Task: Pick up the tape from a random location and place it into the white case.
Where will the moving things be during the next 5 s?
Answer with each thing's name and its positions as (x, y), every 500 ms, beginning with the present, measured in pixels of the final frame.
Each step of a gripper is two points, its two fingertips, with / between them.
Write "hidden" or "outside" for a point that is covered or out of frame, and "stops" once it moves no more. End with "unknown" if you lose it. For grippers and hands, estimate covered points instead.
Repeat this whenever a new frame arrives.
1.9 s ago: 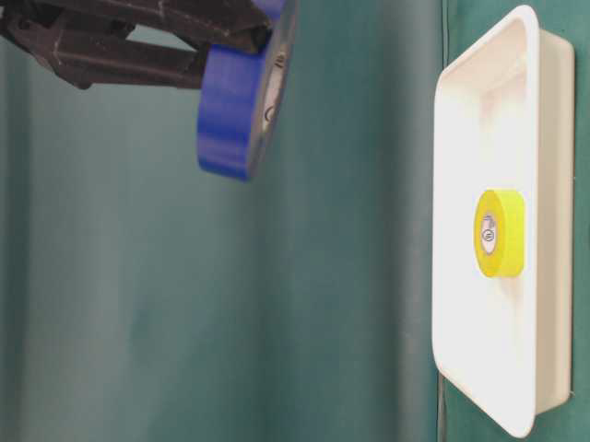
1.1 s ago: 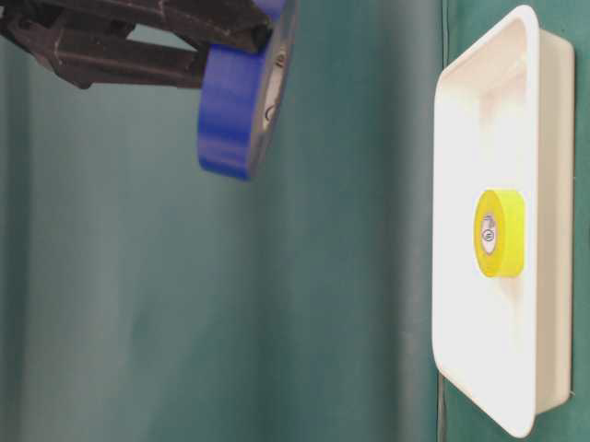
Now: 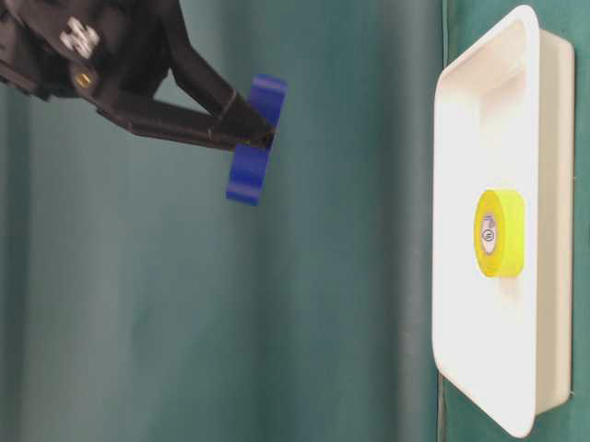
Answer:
blue tape roll: (256, 140) (272, 133) (278, 129) (278, 128) (278, 128) (278, 128) (310, 132) (394, 136) (455, 135) (482, 131) (500, 129)
right gripper: (271, 140)/(262, 143) (285, 142)/(279, 141) (291, 141)/(286, 139) (291, 140)/(286, 138) (291, 140)/(286, 138) (291, 140)/(286, 138) (325, 143)/(317, 141) (414, 146)/(402, 143) (478, 145)/(461, 142) (505, 142)/(484, 140) (495, 141)/(474, 139)

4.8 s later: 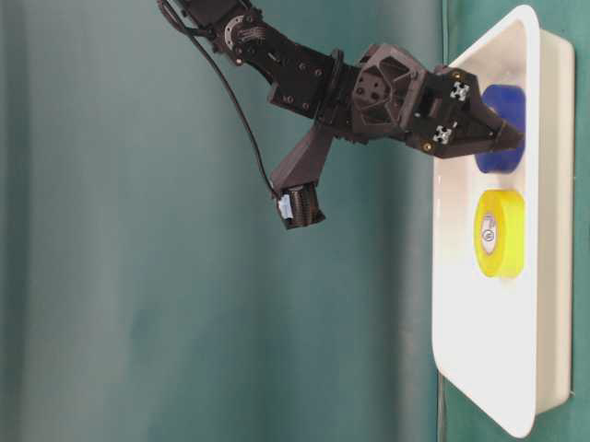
right gripper: (523, 141)/(500, 139) (444, 141)/(428, 140) (372, 140)/(362, 140) (355, 148)/(345, 148) (363, 169)/(339, 171) (327, 136)/(301, 145) (254, 49)/(224, 47) outside outside outside outside

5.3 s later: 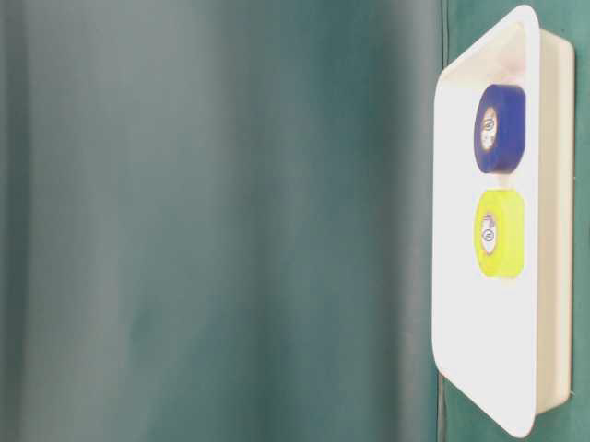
left gripper: outside outside outside outside (326, 386)/(340, 436) (378, 395)/(399, 440) (422, 423)/(440, 440) (420, 424)/(440, 440) (420, 422)/(440, 440) (434, 415)/(451, 440) (505, 413)/(515, 440)

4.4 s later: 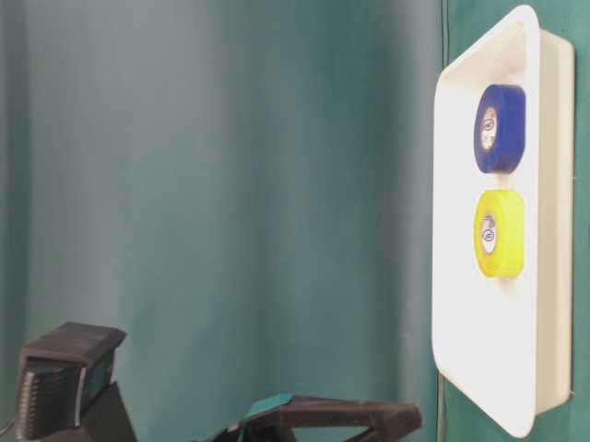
teal tape roll: hidden hidden hidden hidden hidden hidden (534, 425) (431, 429) (266, 435) (230, 440) (230, 440)
left gripper: (420, 415)/(439, 440) (492, 413)/(502, 440) (563, 411)/(566, 440) (588, 412)/(588, 440) (588, 414)/(588, 440) (588, 415)/(588, 440) (556, 418)/(579, 440) (433, 422)/(463, 440) (270, 428)/(290, 440) (234, 436)/(244, 440) (234, 436)/(244, 440)

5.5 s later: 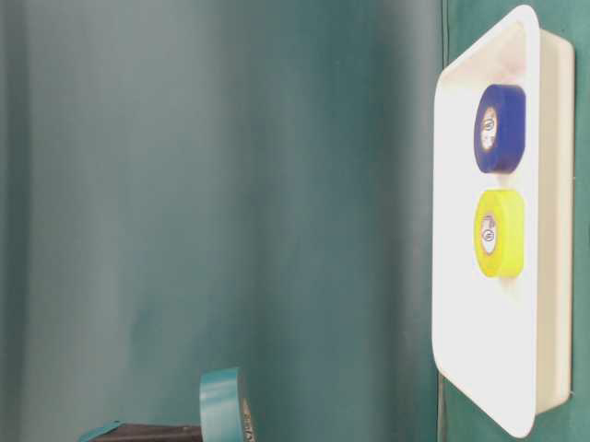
teal tape roll: (230, 440) (237, 430) (245, 420) (253, 409) (265, 376) (277, 342) (277, 333) (277, 328) (297, 331) (385, 332) (451, 329)
left gripper: (234, 436)/(244, 440) (242, 425)/(252, 429) (251, 413)/(260, 415) (259, 402)/(267, 402) (270, 364)/(278, 364) (282, 327)/(289, 327) (283, 318)/(290, 317) (284, 312)/(291, 312) (302, 316)/(311, 316) (391, 317)/(404, 317) (454, 315)/(470, 316)

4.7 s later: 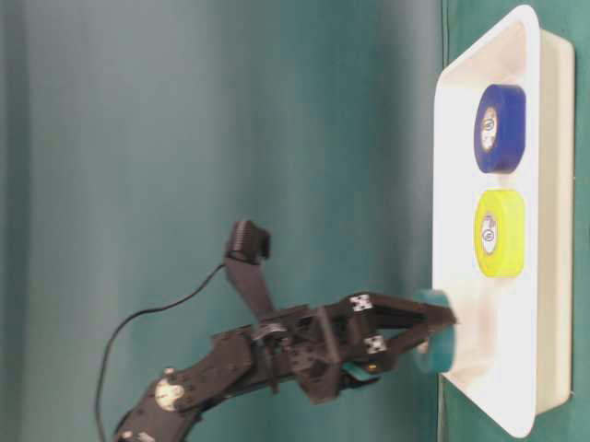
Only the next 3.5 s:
teal tape roll: (433, 331) (463, 327) (493, 322) (500, 321) stops
left gripper: (441, 316)/(455, 316) (463, 314)/(480, 315) (485, 313)/(505, 315) (486, 314)/(507, 319) (389, 332)/(405, 327) (295, 343)/(304, 330) (306, 334)/(317, 331) (317, 338)/(336, 361)

